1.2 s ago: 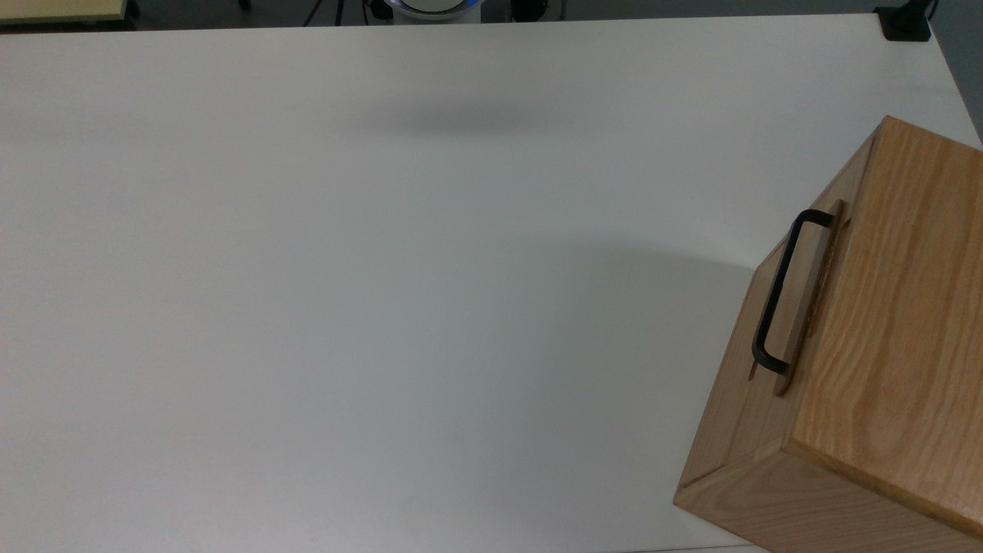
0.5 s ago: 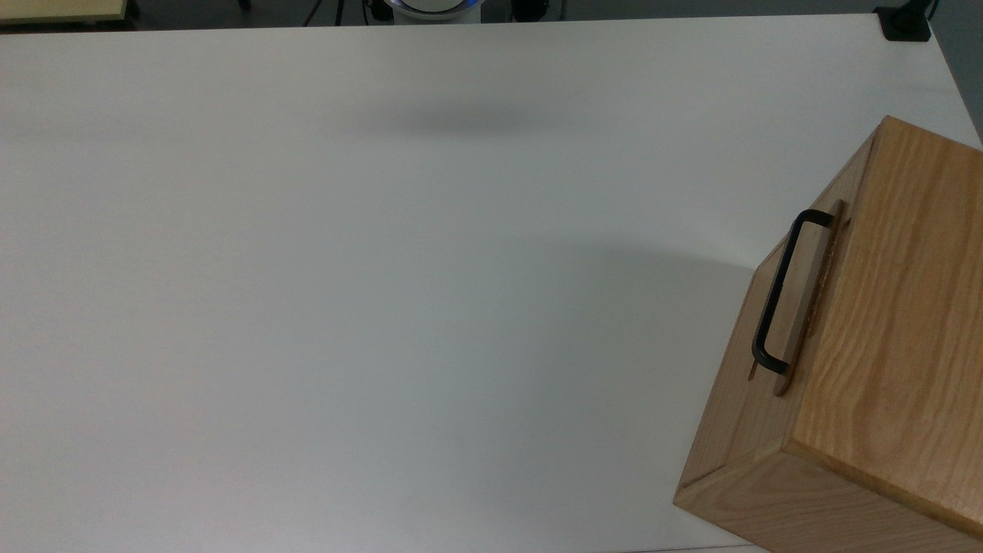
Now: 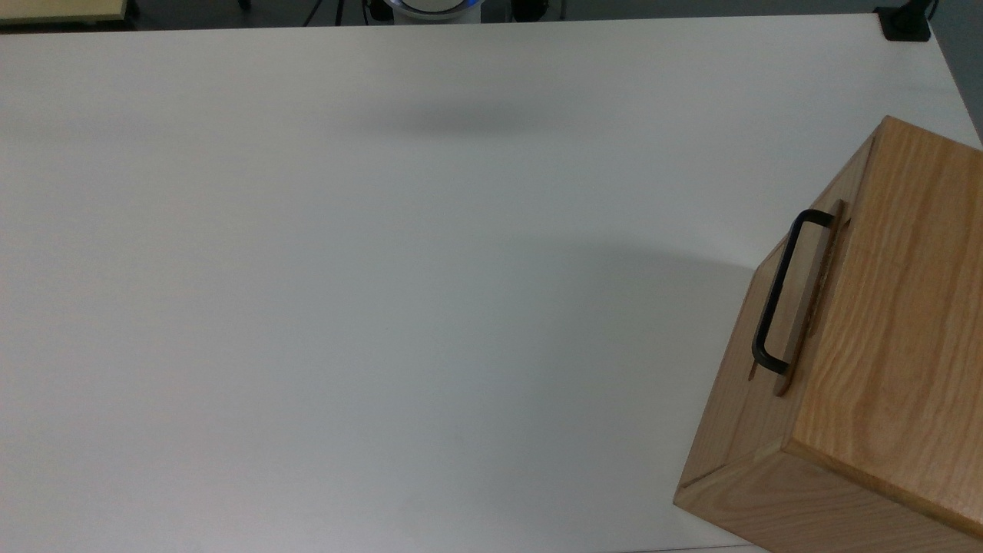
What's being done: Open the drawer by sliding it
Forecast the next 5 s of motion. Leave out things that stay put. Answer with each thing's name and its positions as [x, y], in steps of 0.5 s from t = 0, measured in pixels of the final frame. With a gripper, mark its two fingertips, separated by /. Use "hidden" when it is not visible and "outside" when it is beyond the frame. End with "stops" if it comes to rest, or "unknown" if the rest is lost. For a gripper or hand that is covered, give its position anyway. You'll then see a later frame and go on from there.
wooden drawer with black handle: [931, 358] [931, 358] [931, 358] [931, 358] [931, 358] [931, 358] [931, 358] [931, 358] [931, 358] [905, 351] [860, 337]
gripper: [282, 0]/[372, 1] [296, 25]/[383, 7] [430, 73]/[519, 67] [553, 185]/[638, 183] [651, 258]/[743, 256] [722, 263]/[800, 261] [741, 286]/[795, 287] [769, 288]/[811, 288] [789, 292]/[797, 292] [763, 286]/[771, 286] [715, 275]/[723, 275]

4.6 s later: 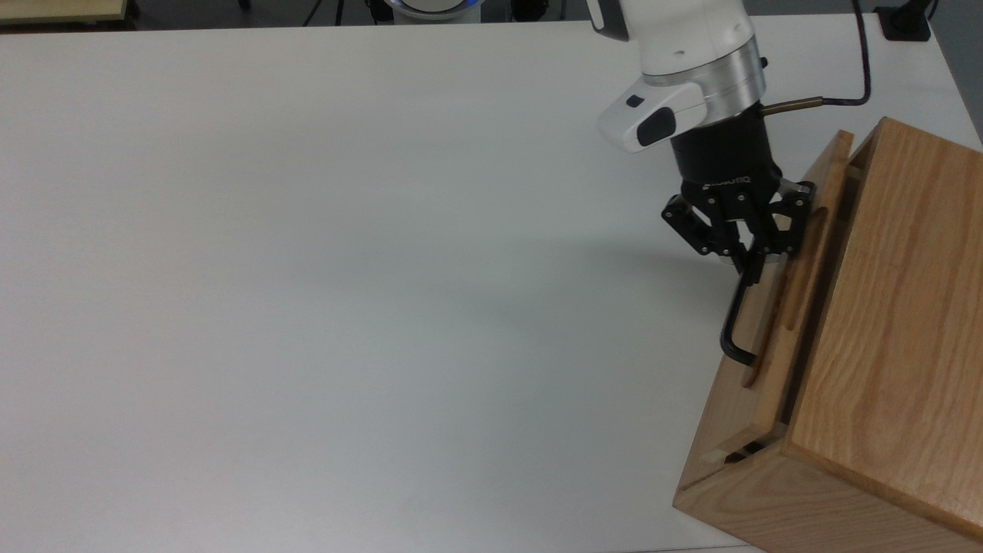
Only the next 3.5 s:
wooden drawer with black handle: [902, 350] [855, 335] [792, 314] [735, 296] [672, 278] [639, 273] stops
gripper: [758, 285]/[766, 284] [708, 273]/[716, 272] [639, 249]/[647, 248] [581, 230]/[588, 229] [513, 213]/[520, 212] [479, 212]/[488, 210] [407, 175]/[483, 161] [333, 24]/[421, 20]

